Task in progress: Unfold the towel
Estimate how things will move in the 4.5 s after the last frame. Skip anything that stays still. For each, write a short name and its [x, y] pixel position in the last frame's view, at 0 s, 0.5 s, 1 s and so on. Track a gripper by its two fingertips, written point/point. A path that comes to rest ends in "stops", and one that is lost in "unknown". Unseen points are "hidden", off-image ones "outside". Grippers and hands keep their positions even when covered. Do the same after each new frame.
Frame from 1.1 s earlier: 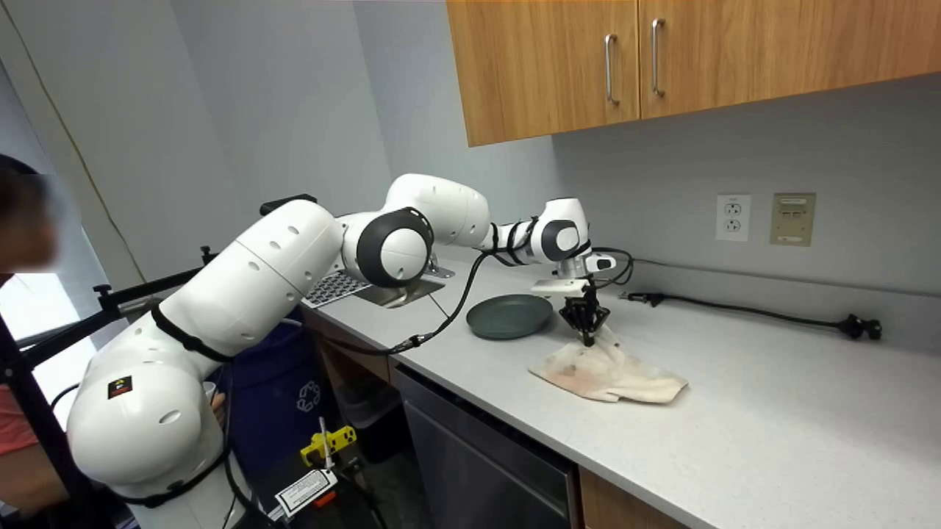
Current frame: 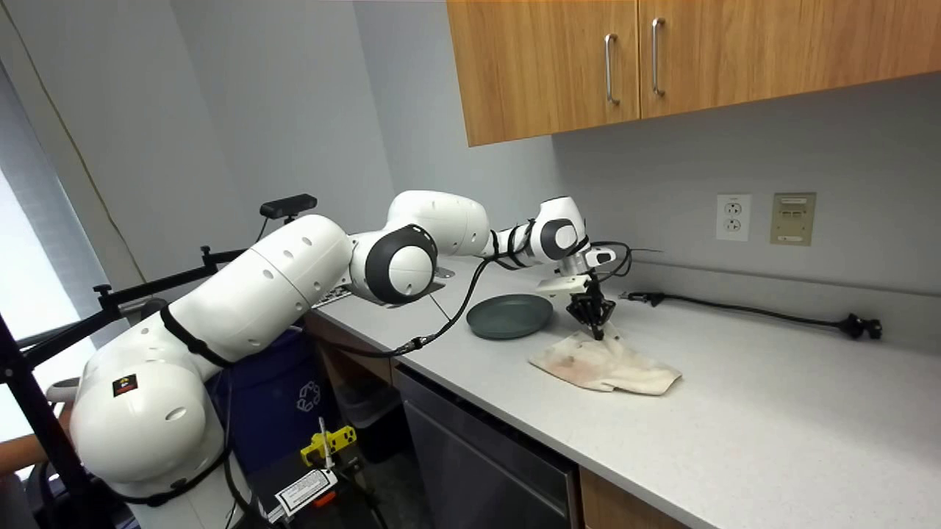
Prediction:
gripper: [601, 338]/[600, 338] [604, 330]/[603, 330] [596, 321]/[596, 321] [578, 320]/[578, 320] [558, 308]/[557, 308] [540, 296]/[520, 295] [540, 286]/[505, 284] stops

